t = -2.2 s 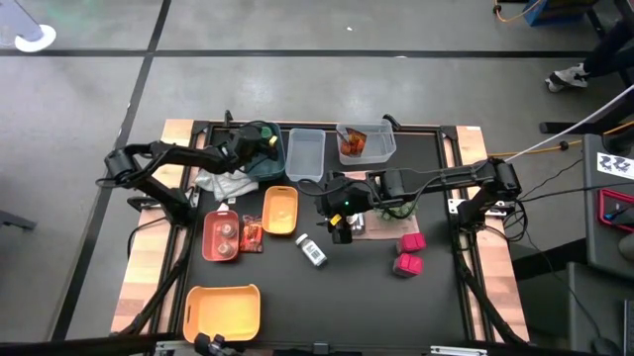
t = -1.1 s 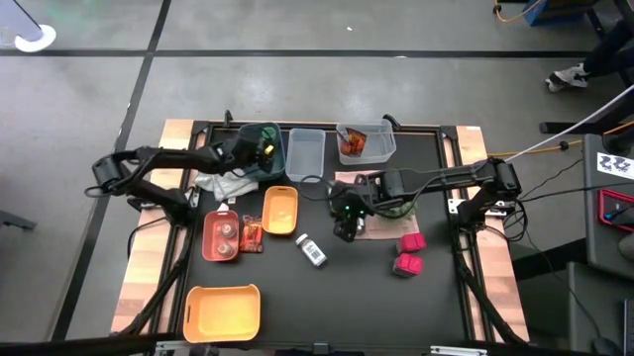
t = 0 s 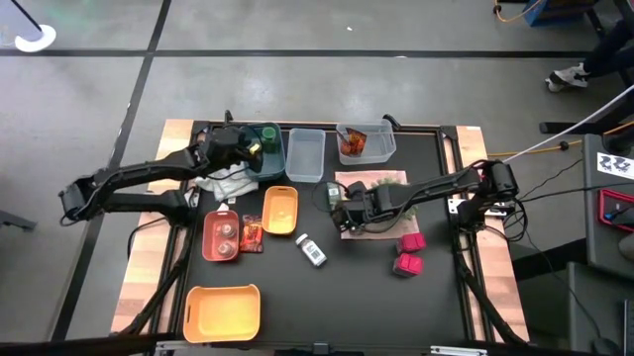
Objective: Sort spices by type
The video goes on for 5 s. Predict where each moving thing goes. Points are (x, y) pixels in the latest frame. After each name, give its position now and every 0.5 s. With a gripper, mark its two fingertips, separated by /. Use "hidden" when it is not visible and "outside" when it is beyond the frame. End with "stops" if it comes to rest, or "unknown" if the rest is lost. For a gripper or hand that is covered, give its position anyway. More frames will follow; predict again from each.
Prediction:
robot's left gripper: (252, 142)/(263, 148) (252, 142)/(263, 149) (252, 144)/(263, 150) (252, 144)/(263, 150) (252, 144)/(263, 150) (254, 145)/(264, 153) (247, 164)/(254, 175) (247, 182)/(250, 195) (253, 195)/(255, 208) (253, 196)/(254, 209) (248, 200)/(250, 213)
robot's right gripper: (344, 216)/(359, 209) (346, 216)/(361, 209) (346, 219)/(360, 213) (347, 228)/(361, 220) stops

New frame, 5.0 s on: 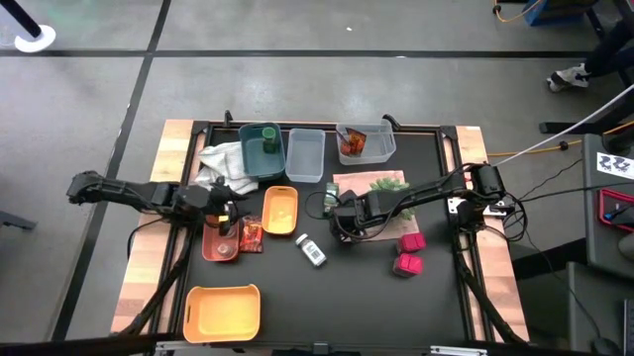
brown spice jar with tan lid: (350, 222) (349, 222) (347, 221) (346, 221) (346, 221) (344, 220) (343, 219) (341, 218) (339, 215) (319, 197) (298, 173)
robot's left gripper: (248, 200)/(250, 213) (248, 200)/(250, 213) (248, 200)/(250, 213) (248, 200)/(250, 213) (248, 200)/(250, 213) (248, 200)/(250, 213) (248, 200)/(250, 213) (248, 200)/(250, 213) (248, 200)/(250, 213) (253, 195)/(255, 208) (253, 172)/(258, 185)
robot's right gripper: (344, 226)/(357, 217) (340, 228)/(359, 215) (333, 227)/(352, 215) (328, 227)/(346, 215) (325, 229)/(343, 215) (329, 240)/(341, 221) (336, 242)/(344, 220) (338, 236)/(344, 221) (332, 236)/(339, 221) (316, 219)/(323, 203) (294, 174)/(303, 158)

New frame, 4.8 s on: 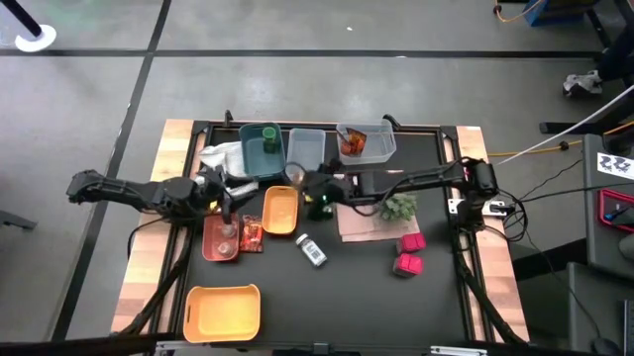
brown spice jar with tan lid: (299, 179) (296, 164) (296, 158) (301, 158) (304, 159) stops
robot's left gripper: (253, 182)/(256, 195) (256, 161)/(264, 172) (272, 146)/(282, 154) (285, 144)/(296, 153) (285, 144)/(295, 153) (283, 147)/(294, 156) stops
robot's right gripper: (302, 192)/(309, 175) (290, 163)/(299, 148) (293, 163)/(301, 147) (301, 161)/(309, 146) (298, 164)/(306, 150) (300, 166)/(307, 152) (300, 168)/(308, 150) (299, 170)/(307, 152) (299, 169)/(307, 151) (306, 166)/(313, 147) (308, 164)/(316, 145)

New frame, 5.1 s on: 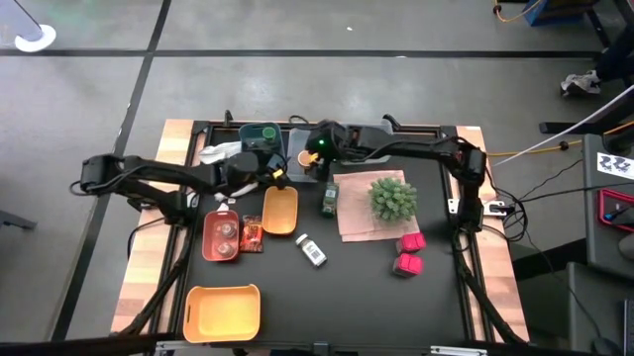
green-capped herb bottle: (330, 200) (330, 200) (330, 200) hidden hidden hidden hidden (318, 192) (305, 190) (295, 196) (287, 198)
robot's left gripper: (280, 148)/(290, 158) (281, 156)/(290, 167) (279, 161)/(288, 172) (278, 162)/(287, 173) (277, 163)/(286, 174) (277, 163)/(286, 174) (277, 163)/(286, 174) (277, 162)/(286, 173) (281, 170)/(285, 185) (280, 188)/(281, 203) (280, 191)/(280, 206)
robot's right gripper: (310, 163)/(317, 144) (329, 191)/(333, 170) (341, 217)/(330, 198) (336, 216)/(322, 200) (336, 212)/(321, 199) (337, 212)/(321, 200) (334, 210)/(325, 202) (320, 211)/(314, 200) (303, 205)/(299, 192) (294, 202)/(292, 189) (285, 205)/(285, 191)

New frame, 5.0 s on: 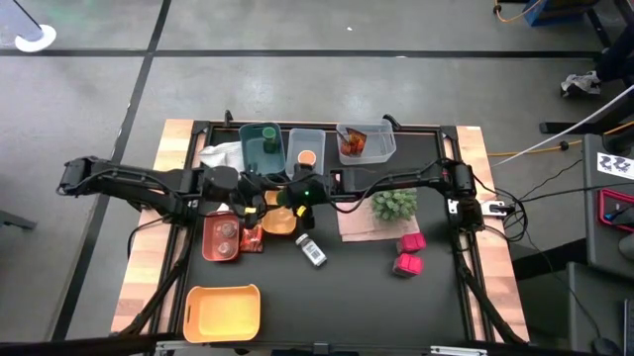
green-capped herb bottle: (287, 198) (281, 199) (280, 199) (279, 199) (279, 199) (278, 194) (271, 168) (260, 157) (257, 154) (260, 156) (260, 159)
robot's left gripper: (280, 191)/(280, 206) (280, 191)/(280, 206) (280, 191)/(280, 206) (280, 192)/(280, 205) (280, 192)/(280, 205) (279, 186)/(280, 198) (273, 161)/(277, 172) (253, 146)/(259, 157) (251, 151)/(258, 160) (256, 151)/(264, 160) (255, 151)/(265, 161)
robot's right gripper: (285, 205)/(285, 191) (280, 207)/(281, 193) (278, 207)/(279, 193) (278, 207)/(279, 193) (278, 204)/(281, 186) (286, 199)/(288, 179) (311, 188)/(313, 167) (326, 193)/(330, 174) (324, 211)/(329, 194) stops

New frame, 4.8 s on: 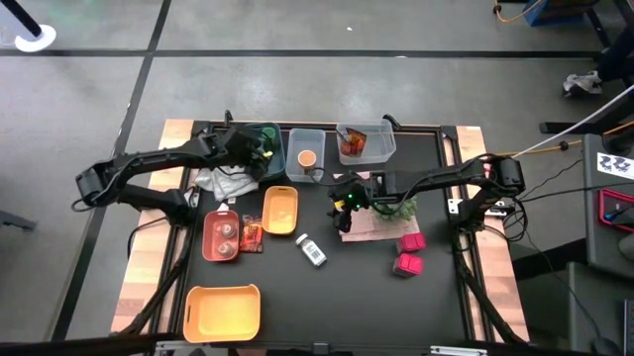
red-lidded spice container: (407, 265) (407, 265) (407, 265) (407, 265) (407, 265) (407, 265) (407, 265) hidden hidden hidden (397, 253)
robot's left gripper: (255, 152)/(264, 161) (254, 151)/(264, 161) (249, 151)/(258, 162) (241, 156)/(250, 168) (234, 160)/(243, 172) (240, 165)/(247, 179) (253, 168)/(258, 183) (255, 170)/(259, 185) (254, 172)/(259, 186) (255, 176)/(260, 190) (255, 177)/(260, 191)
robot's right gripper: (327, 213)/(332, 197) (327, 214)/(332, 198) (326, 220)/(331, 204) (326, 235)/(332, 221) (327, 248)/(336, 235) (331, 257)/(340, 244) (350, 266)/(359, 250) (396, 278)/(406, 260) (415, 278)/(423, 259) (413, 278)/(421, 260) (411, 274)/(419, 256)

